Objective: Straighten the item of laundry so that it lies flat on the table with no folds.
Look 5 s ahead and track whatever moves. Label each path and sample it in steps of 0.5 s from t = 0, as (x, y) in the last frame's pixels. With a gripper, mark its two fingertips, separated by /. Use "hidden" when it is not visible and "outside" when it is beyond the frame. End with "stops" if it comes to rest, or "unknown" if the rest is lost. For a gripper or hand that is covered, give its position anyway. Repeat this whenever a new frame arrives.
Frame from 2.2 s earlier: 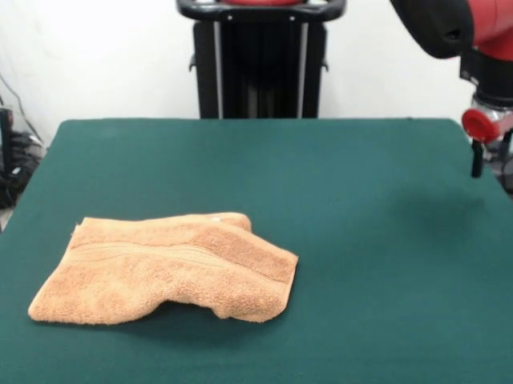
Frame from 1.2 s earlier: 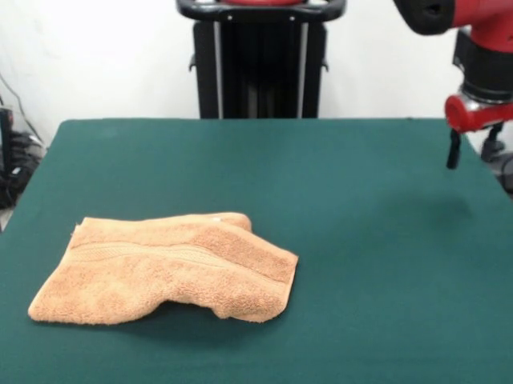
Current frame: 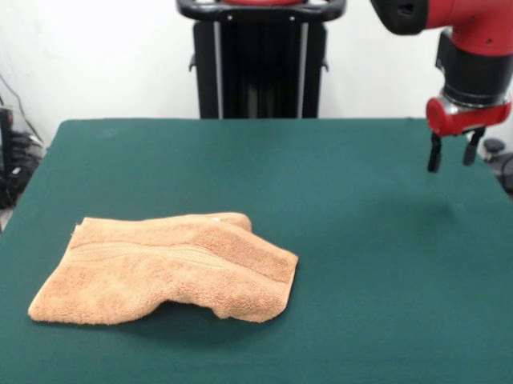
gripper: (469, 163)/(443, 168) (467, 164)/(441, 169) (454, 168)/(427, 172) (431, 174)/(404, 177) (423, 174)/(395, 178) (409, 174)/(382, 177) (387, 176)/(360, 178) (384, 179)/(357, 182) (384, 196)/(357, 199) (361, 198)/(334, 200) (329, 186)/(301, 187)

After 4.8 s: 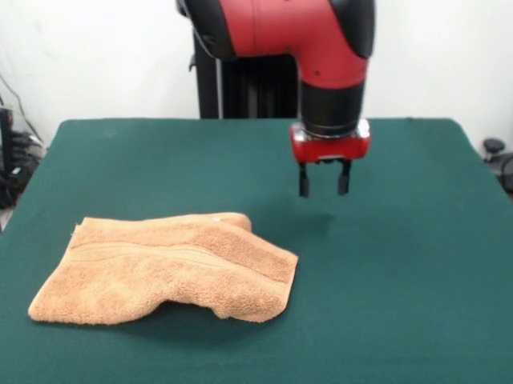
gripper: (340, 192)/(312, 193) (327, 176)/(299, 178) (333, 175)/(304, 177) (335, 178)/(305, 180) (341, 184)/(311, 187) (349, 190)/(320, 194) (339, 191)/(312, 196) (322, 188)/(295, 193) (315, 181)/(290, 186) (313, 172)/(289, 178) (319, 163)/(296, 171)

